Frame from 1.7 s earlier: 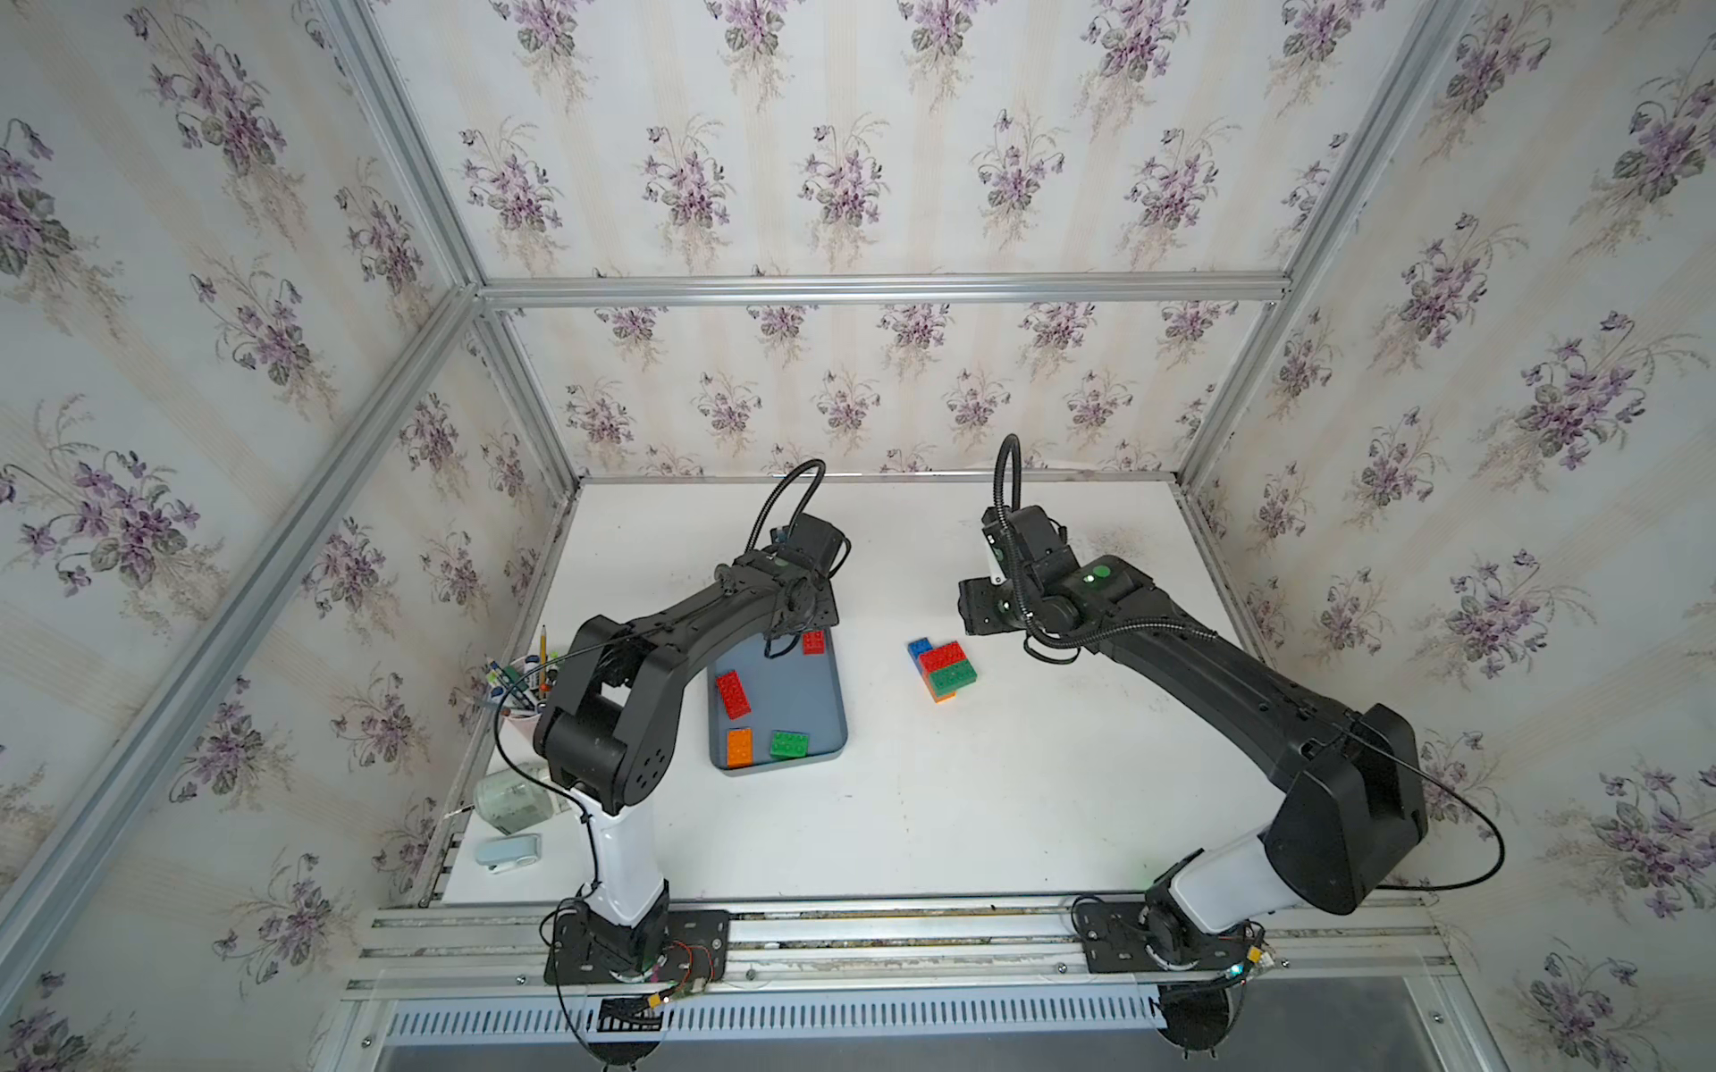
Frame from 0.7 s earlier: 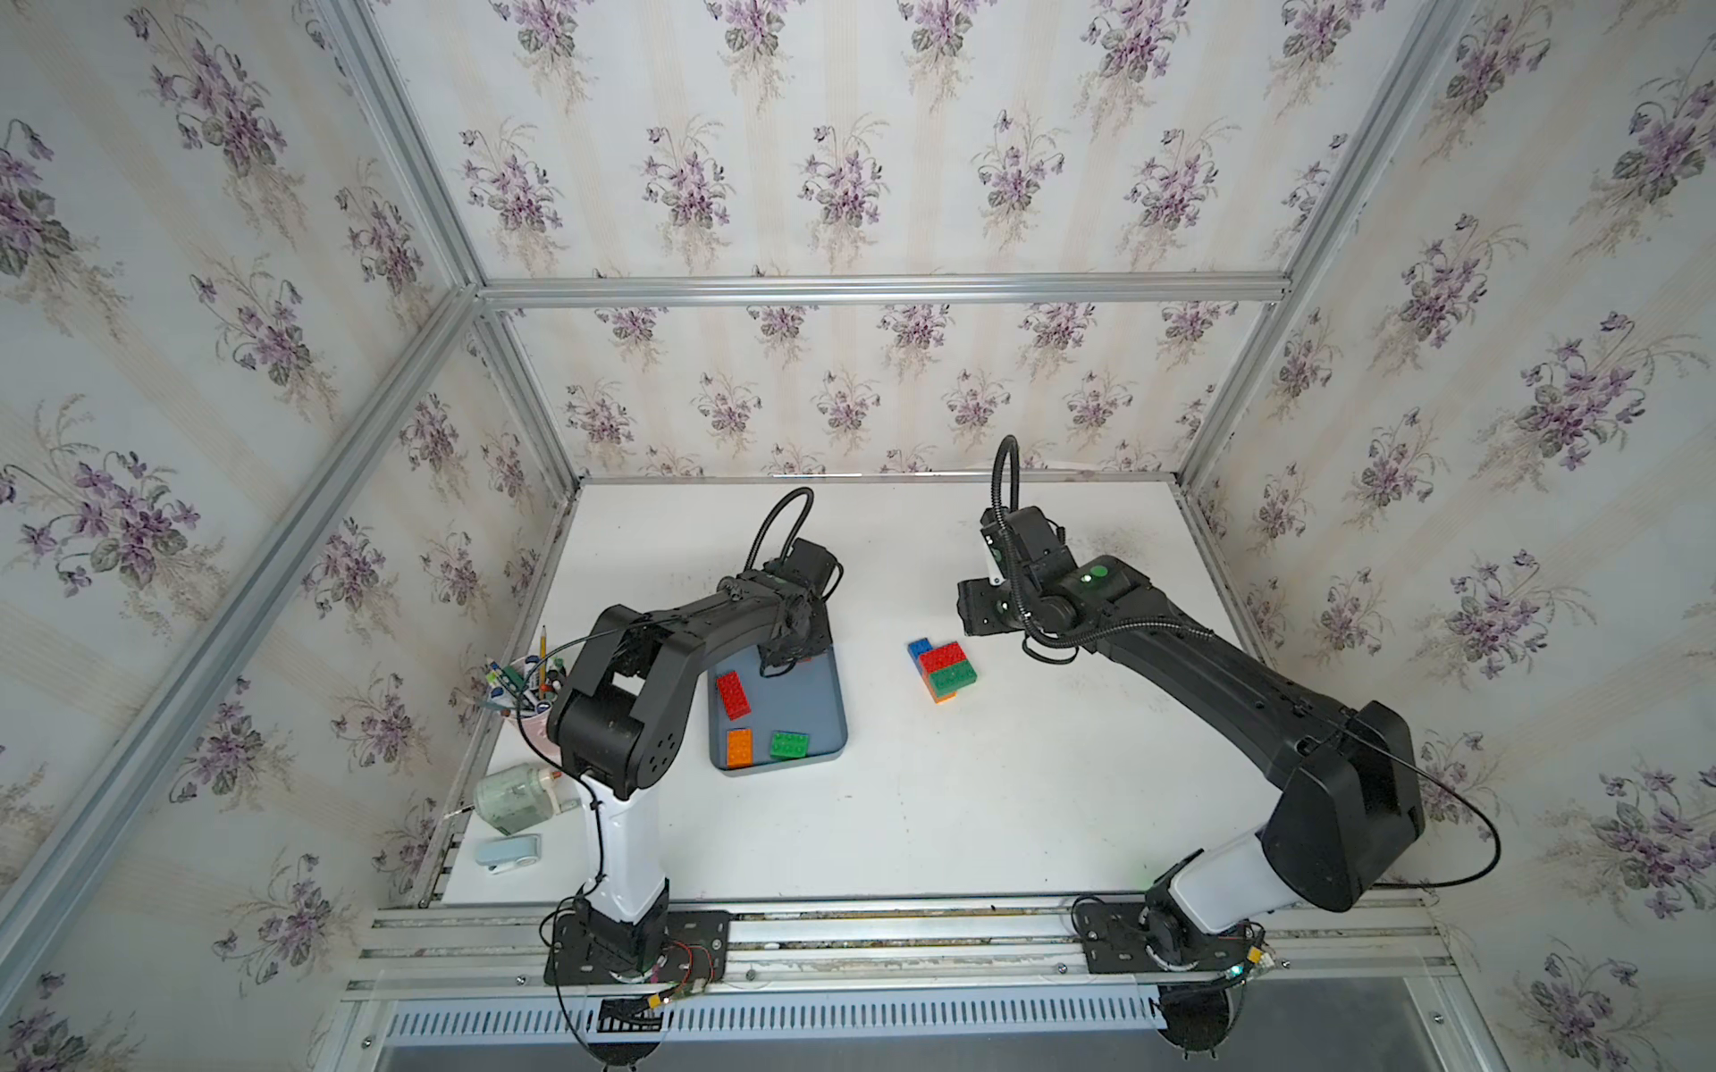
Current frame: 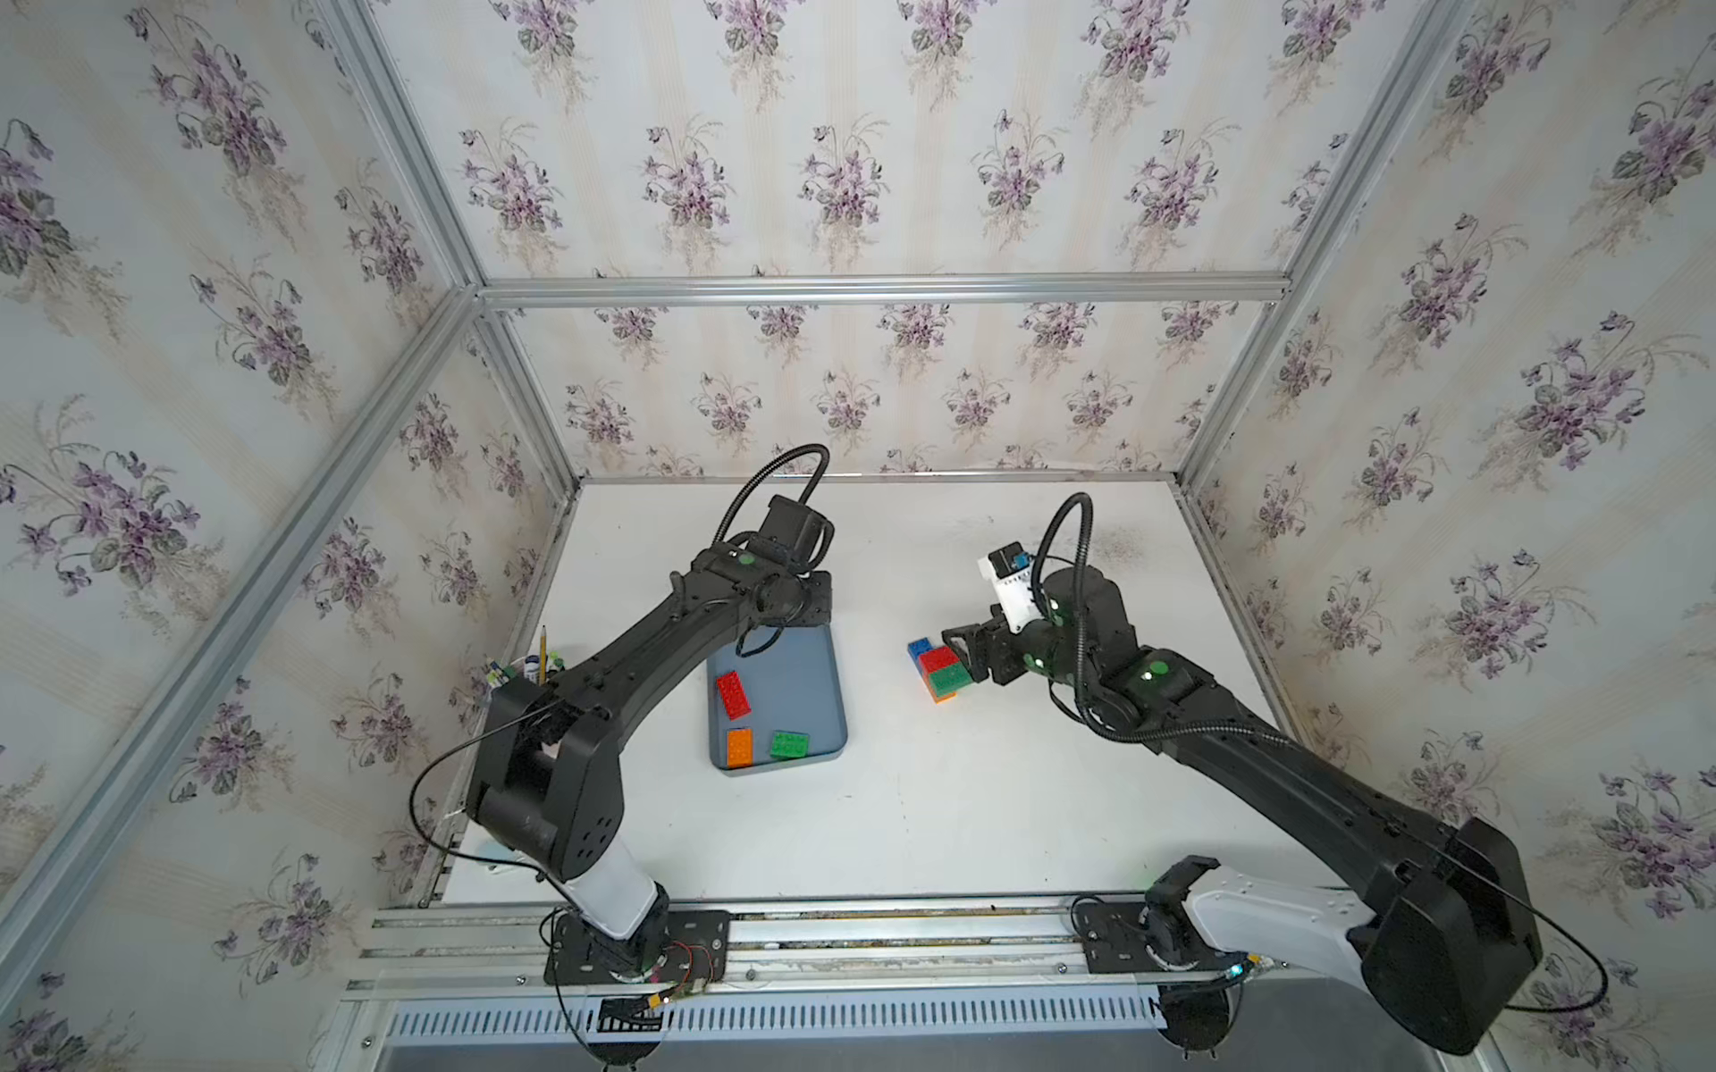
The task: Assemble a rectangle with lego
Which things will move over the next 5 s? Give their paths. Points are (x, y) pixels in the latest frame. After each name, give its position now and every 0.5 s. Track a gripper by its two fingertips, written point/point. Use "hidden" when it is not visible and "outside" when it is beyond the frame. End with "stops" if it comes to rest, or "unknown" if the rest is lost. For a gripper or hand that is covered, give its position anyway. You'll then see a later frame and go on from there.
small red lego brick: hidden (842, 662) (855, 652) (845, 643) hidden hidden (783, 675) (783, 675) (783, 675) (783, 675) hidden
light blue lego brick: hidden (802, 614) (802, 614) hidden hidden hidden hidden hidden hidden hidden (903, 685)
robot's left gripper: (798, 605)/(820, 606) (829, 653)/(846, 671) (856, 650)/(869, 672) (781, 663)/(803, 668) (777, 673)/(799, 673) (767, 633)/(813, 632) (771, 612)/(817, 610) (763, 622)/(810, 619) (766, 628)/(805, 625) (848, 626)/(882, 656) (891, 656)/(909, 704)
robot's right gripper: (945, 634)/(989, 611) (947, 583)/(978, 577) (946, 607)/(965, 615) (949, 608)/(973, 618) (957, 599)/(983, 607) (957, 597)/(985, 604) (958, 593)/(985, 600) (957, 592)/(984, 599) (956, 593)/(983, 601) (960, 586)/(987, 595) (943, 624)/(960, 630)

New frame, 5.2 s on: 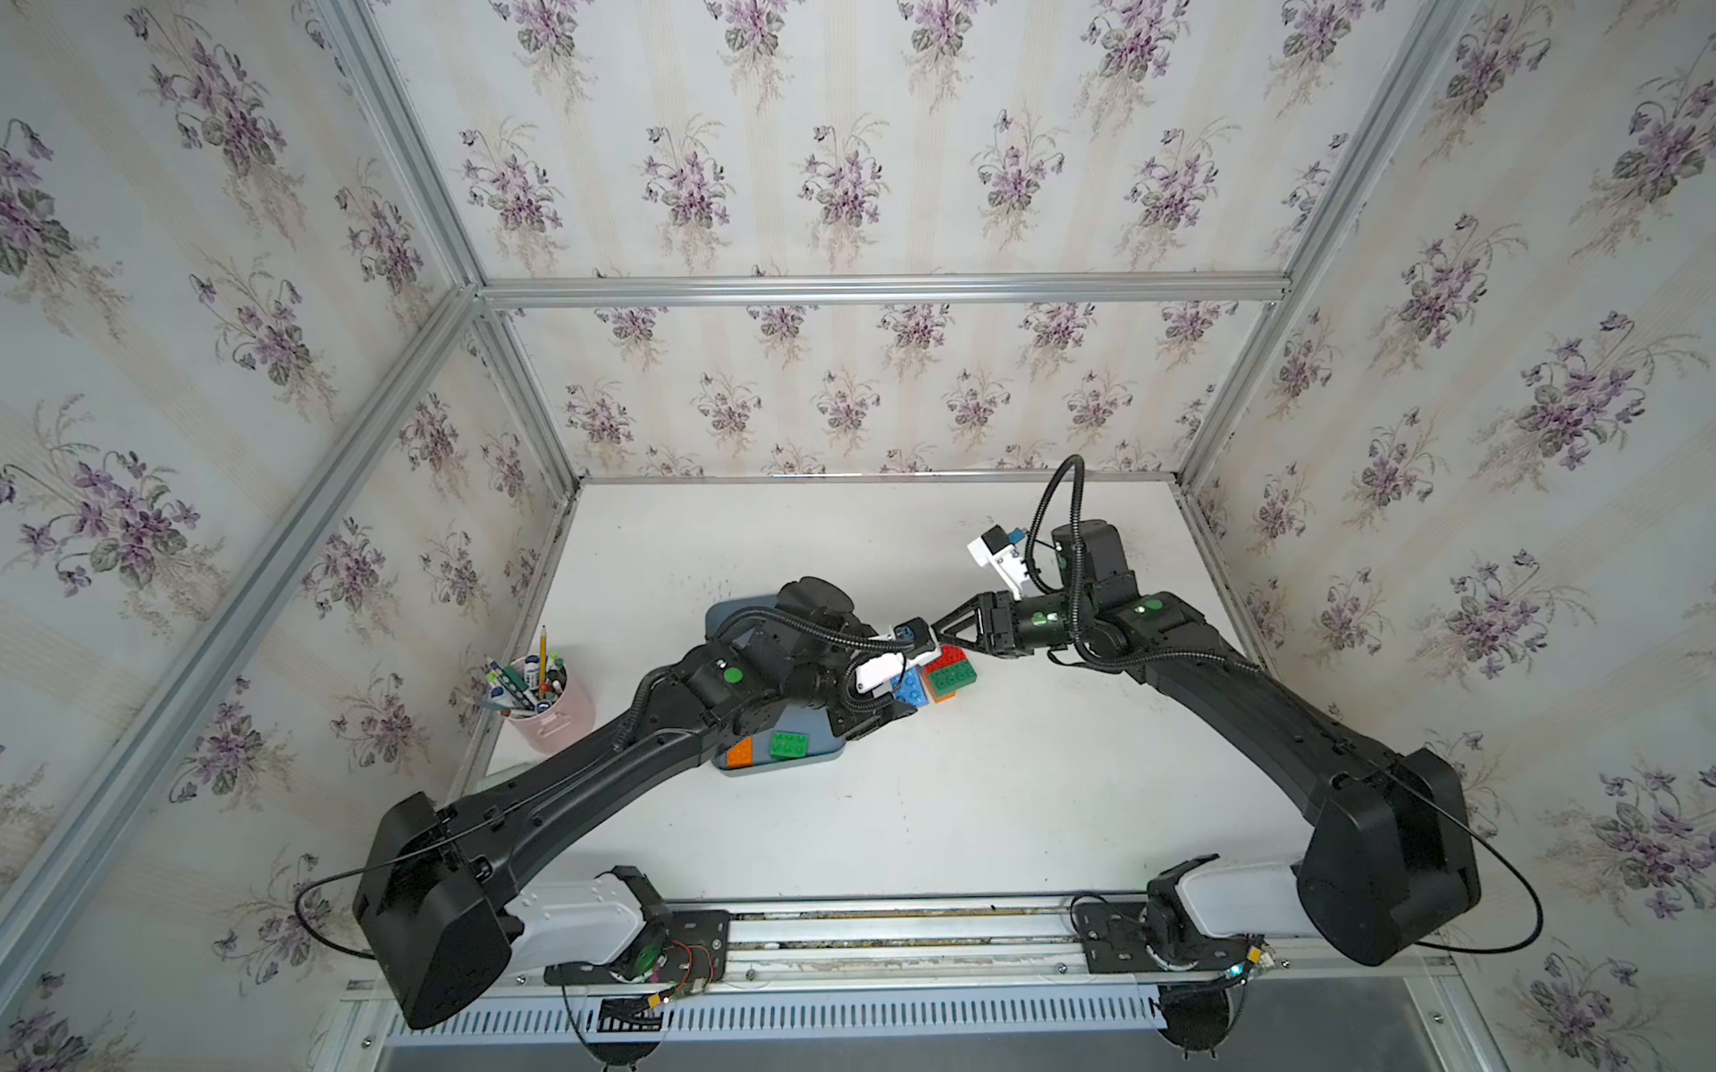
light blue lego brick: (912, 689) (914, 686) (912, 686) (909, 663) (921, 608) (924, 601) (925, 603) (923, 643) (927, 672) stops
robot's left gripper: (896, 660)/(912, 709) (897, 658)/(913, 707) (898, 653)/(914, 702) (883, 630)/(913, 688) (870, 606)/(922, 638) (910, 595)/(940, 614) (911, 595)/(933, 610) (901, 646)/(915, 670) (902, 666)/(913, 691) stops
robot's right gripper: (929, 633)/(943, 637) (906, 655)/(918, 657) (902, 660)/(909, 661) (902, 641)/(908, 642) (926, 591)/(931, 595) (934, 582)/(939, 587) (930, 578)/(937, 584) (949, 578)/(984, 578) (923, 647)/(959, 638) (907, 664)/(941, 655) (899, 668)/(936, 654)

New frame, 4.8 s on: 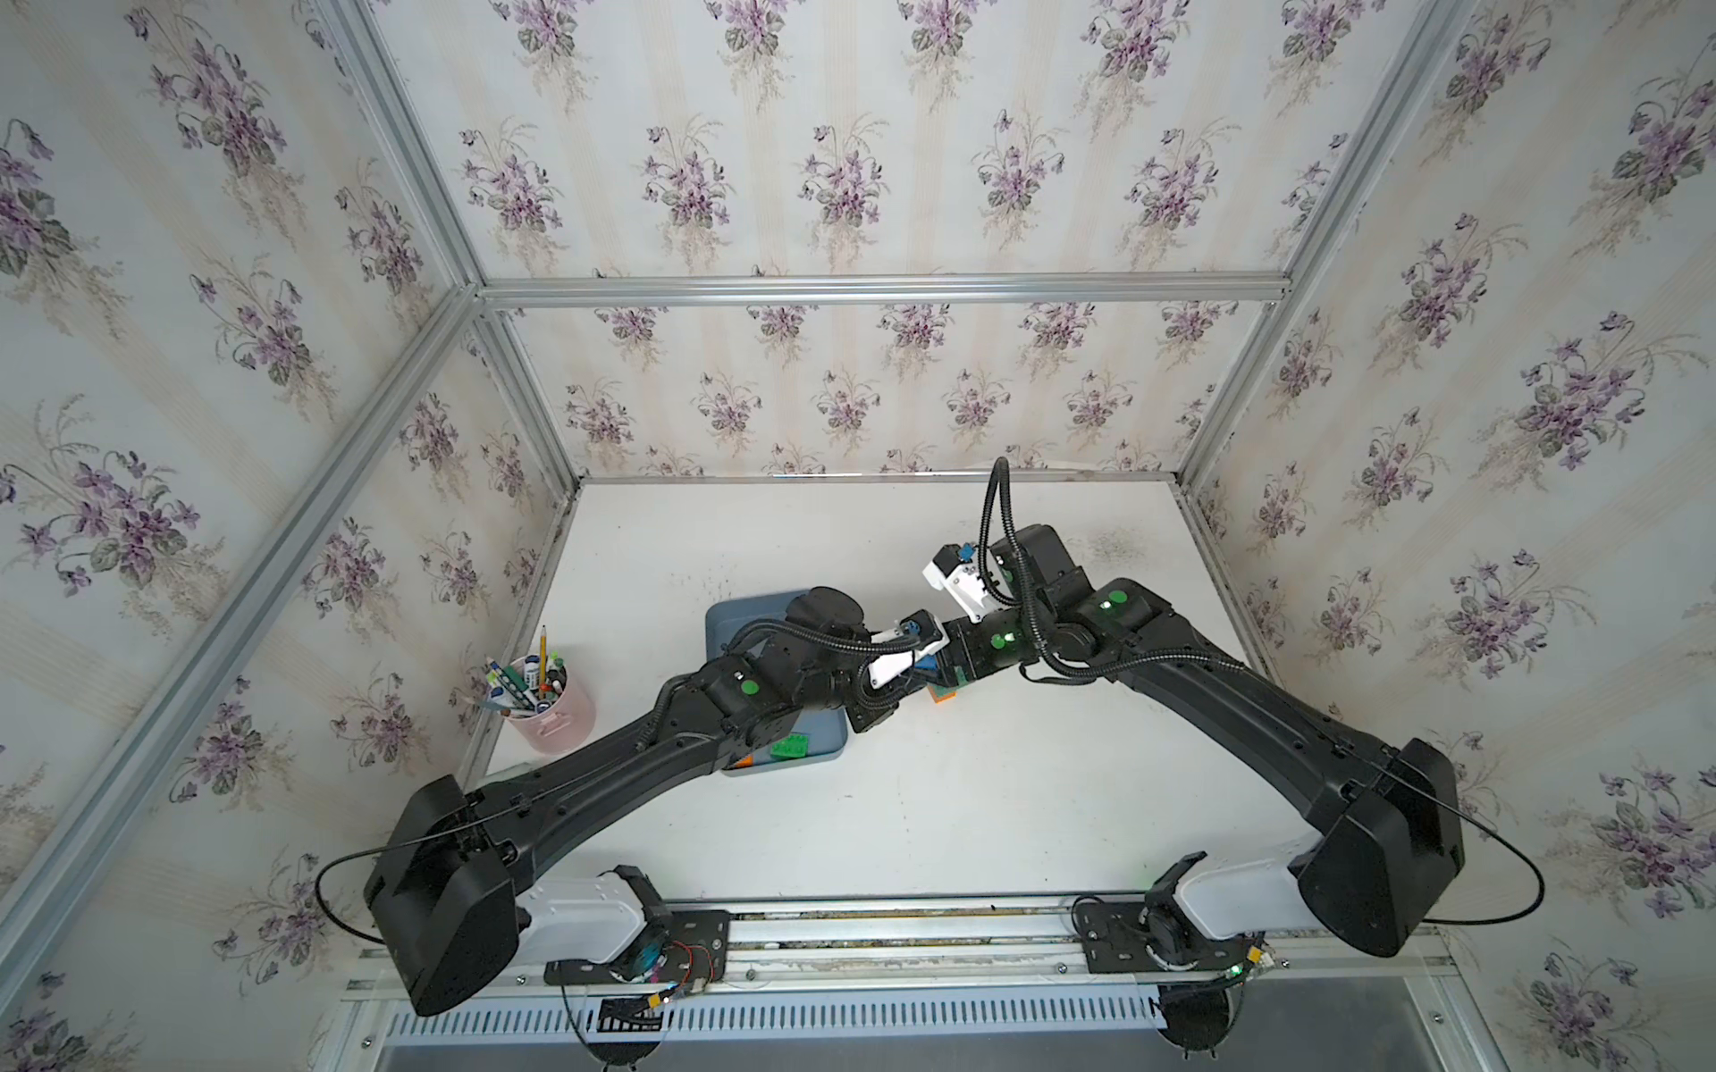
light blue lego brick: (928, 665) (925, 664) (923, 662) (921, 662) (906, 674) (898, 693) stops
robot's left gripper: (912, 660)/(923, 684) (912, 661)/(924, 684) (912, 658)/(923, 682) (911, 654)/(922, 678) (900, 650)/(922, 692) (885, 643)/(914, 696) (878, 632)/(920, 697) (800, 601)/(864, 650) (737, 643)/(811, 675) stops
robot's right gripper: (900, 670)/(935, 658) (898, 668)/(935, 653) (902, 664)/(938, 650) (903, 659)/(933, 647) (911, 657)/(941, 647) (919, 659)/(949, 652) (935, 653)/(969, 646) (954, 628)/(991, 645) (903, 658)/(950, 695) (887, 672)/(930, 710) (883, 679)/(921, 713)

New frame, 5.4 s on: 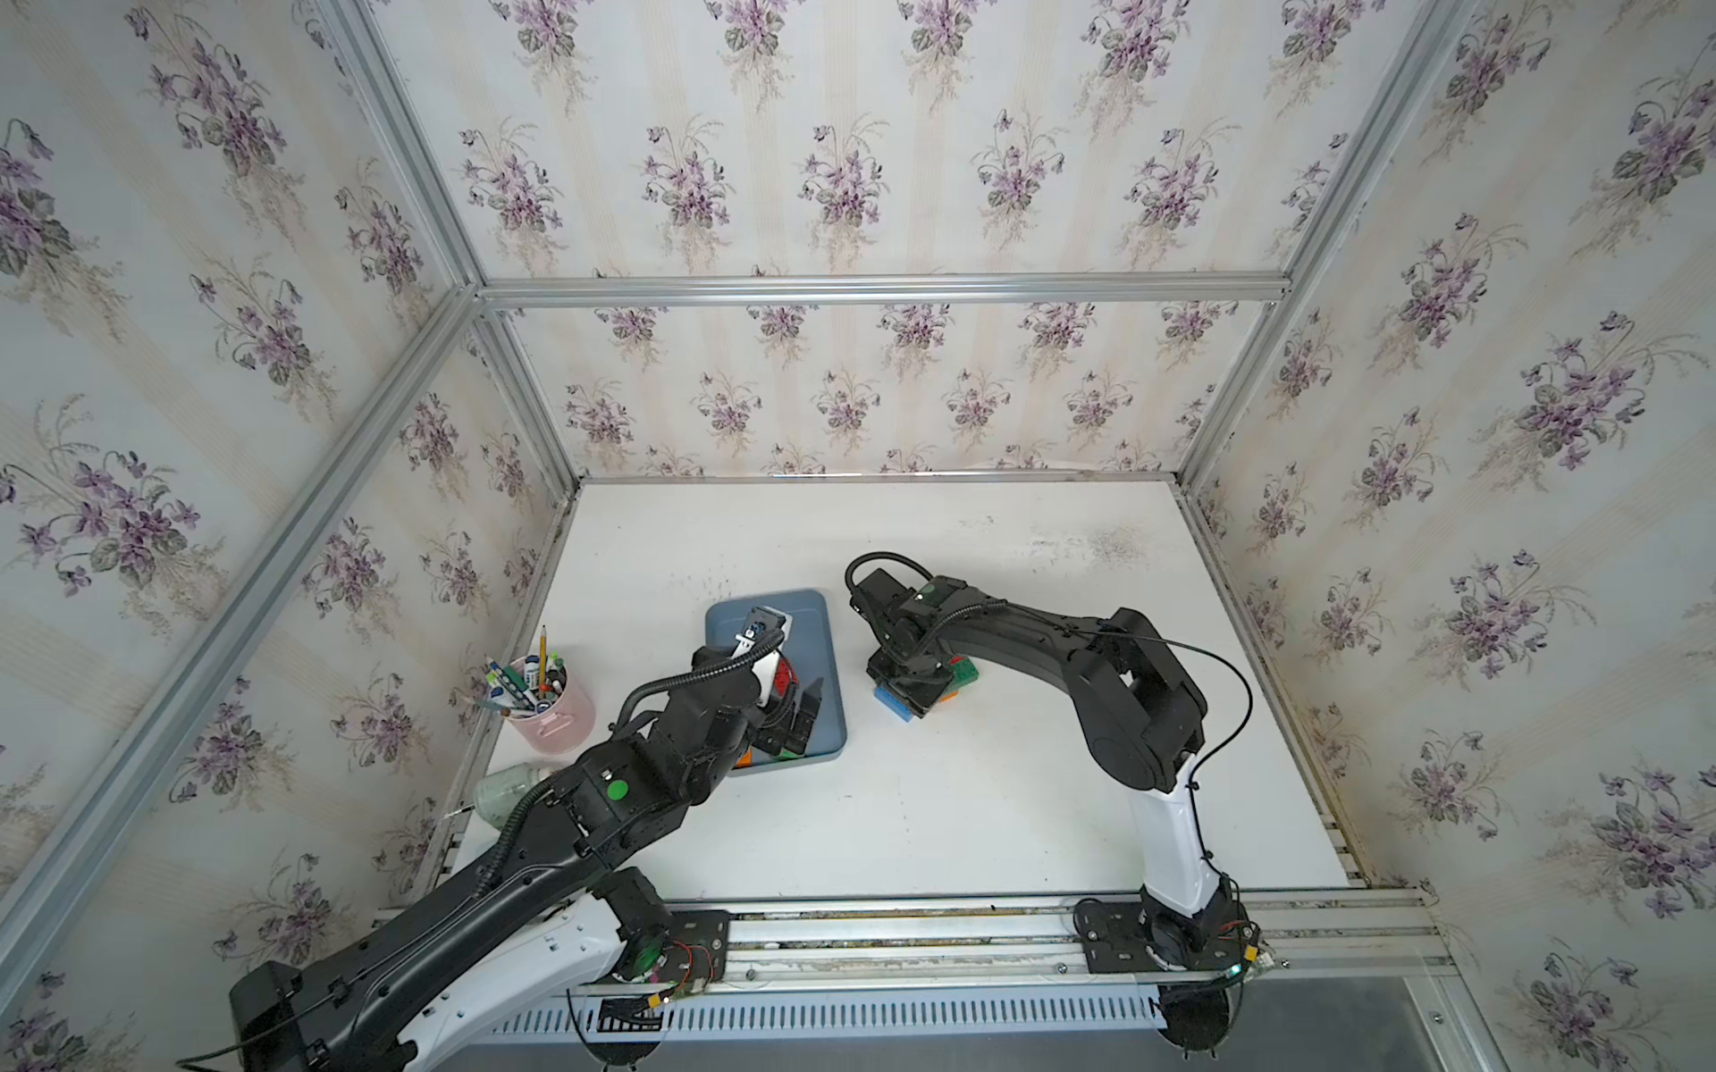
light blue lego brick: (896, 699) (903, 624) (931, 609) (935, 636) stops
robot's left gripper: (747, 650)/(820, 682) (758, 649)/(828, 685) (793, 658)/(856, 704) stops
robot's right gripper: (887, 686)/(915, 709) (898, 595)/(936, 605) (906, 612)/(939, 598) (921, 640)/(952, 625) (912, 639)/(944, 626) (914, 649)/(945, 636) stops

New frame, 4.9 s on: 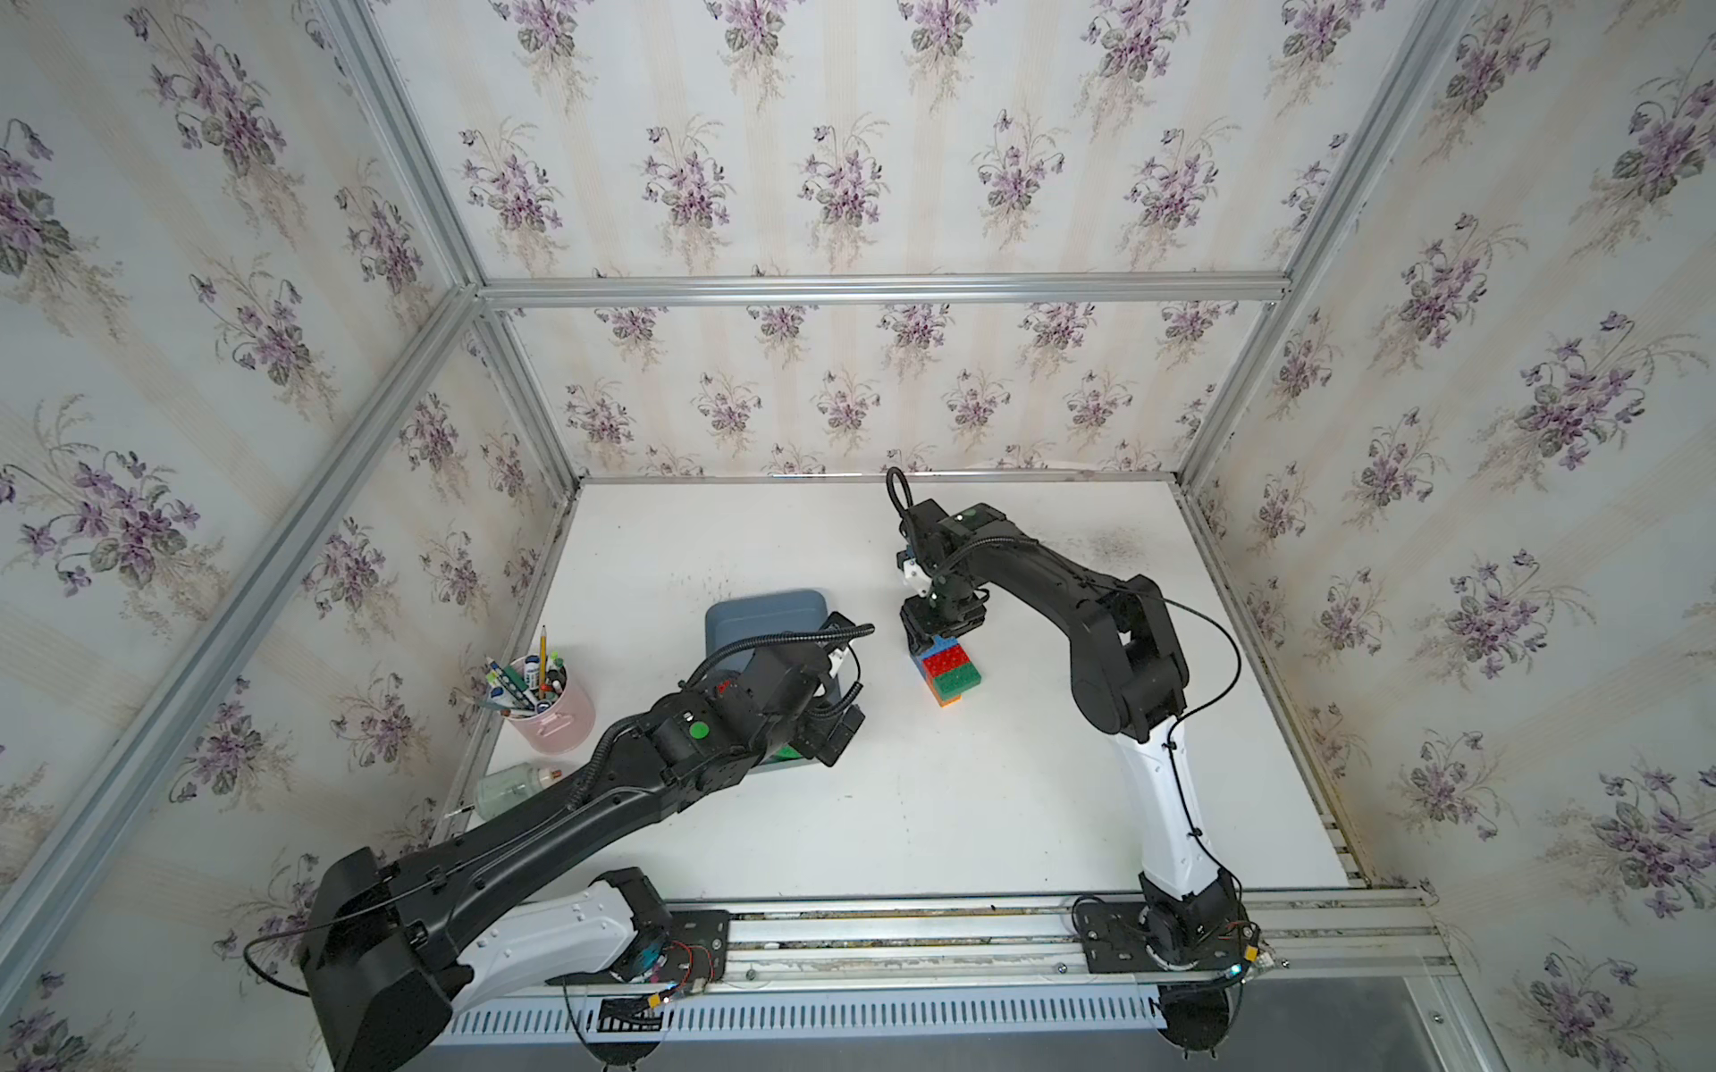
multicoloured lego assembly: (947, 670) (947, 670) (947, 670) (947, 670) (947, 670) (947, 670) (947, 670) (953, 668) (969, 662) (1011, 657) (1066, 647)
robot's left gripper: (794, 664)/(854, 710) (793, 664)/(853, 710) (792, 663)/(852, 709) (788, 659)/(849, 705) (795, 650)/(855, 702) (839, 667)/(889, 730) stops
robot's right gripper: (917, 651)/(949, 638) (915, 653)/(947, 640) (915, 652)/(953, 635) (910, 621)/(964, 598) (936, 622)/(991, 606) (920, 668)/(973, 644) (921, 668)/(970, 645) (927, 671)/(974, 646) (945, 668)/(985, 649) (989, 658)/(1027, 649) (1045, 646)/(1086, 647)

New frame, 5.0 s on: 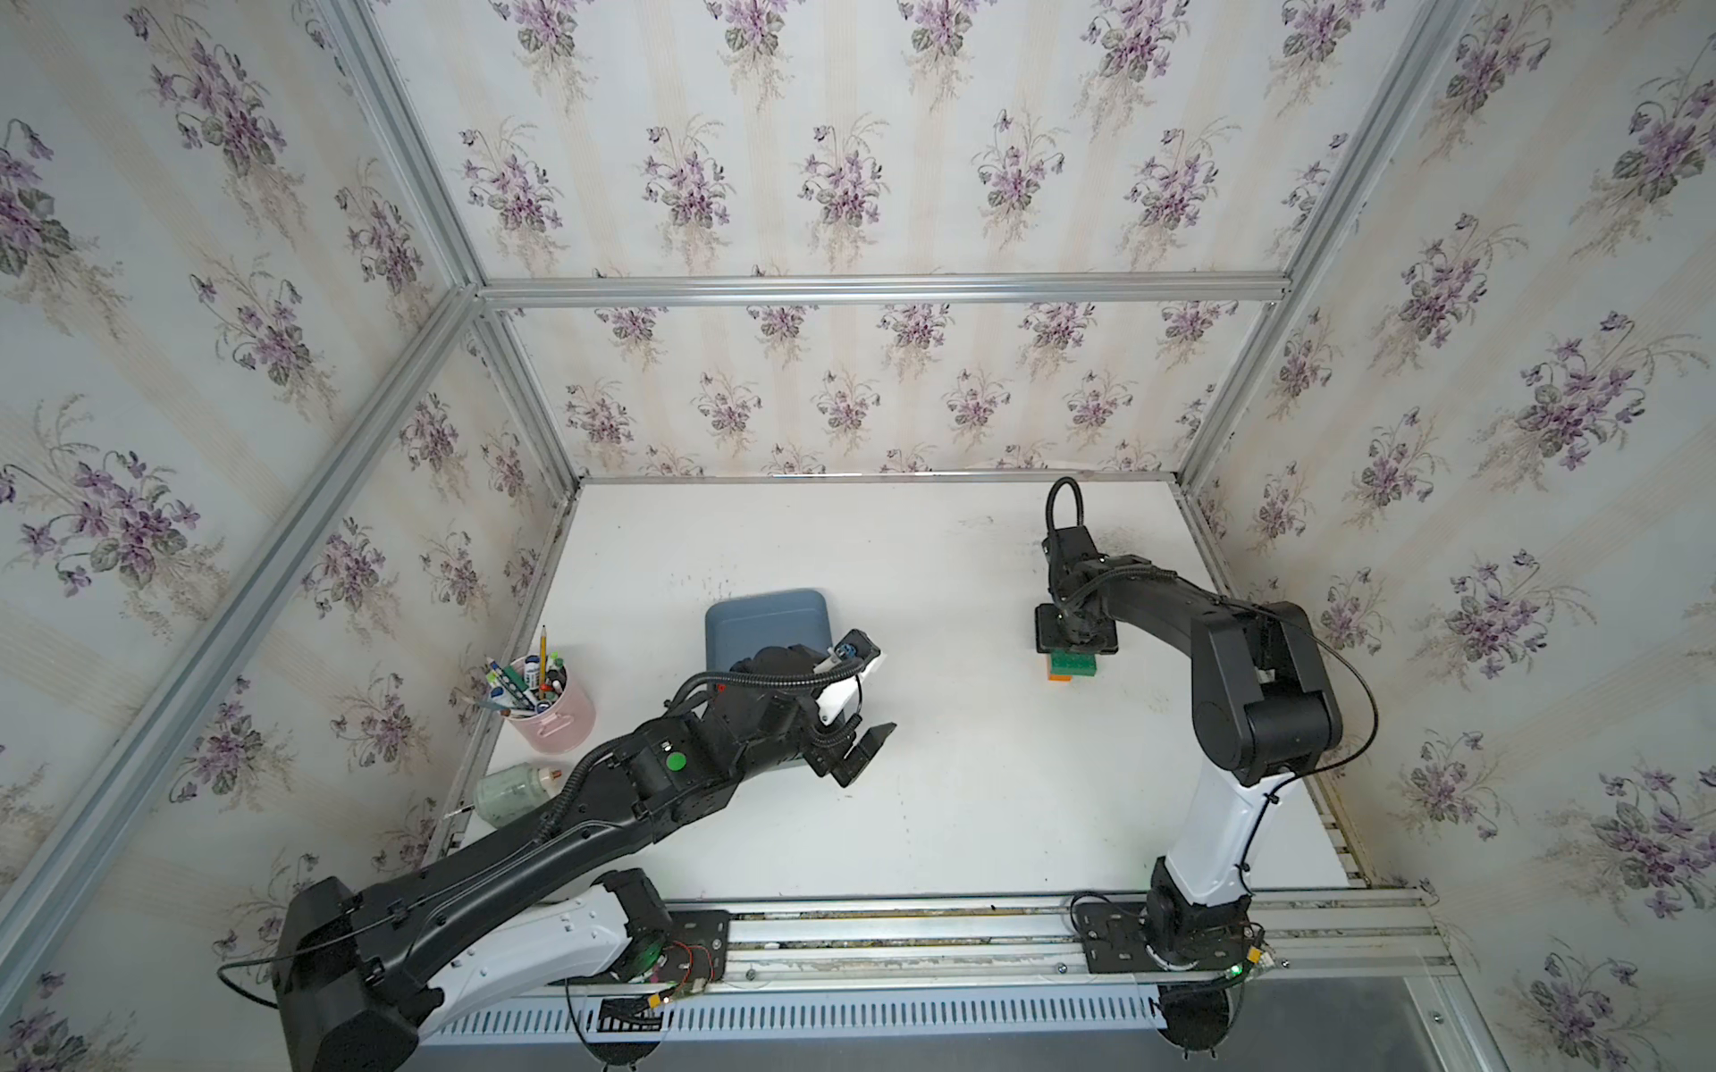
robot's left gripper: (839, 665)/(891, 726) (836, 662)/(889, 723) (772, 619)/(844, 649) (660, 655)/(737, 634) (644, 710)/(718, 677) (647, 722)/(720, 691) (648, 724)/(721, 696) (651, 703)/(725, 684) (765, 653)/(836, 681) (763, 706)/(835, 717) (757, 740)/(820, 745)
robot's right gripper: (1047, 646)/(1089, 646) (1054, 641)/(1109, 641) (1027, 564)/(1080, 563) (855, 608)/(892, 590) (783, 686)/(815, 664) (771, 693)/(797, 675) (767, 696)/(789, 681) (790, 659)/(808, 647) (930, 662)/(951, 656) (932, 689)/(961, 682) (932, 657)/(969, 649)

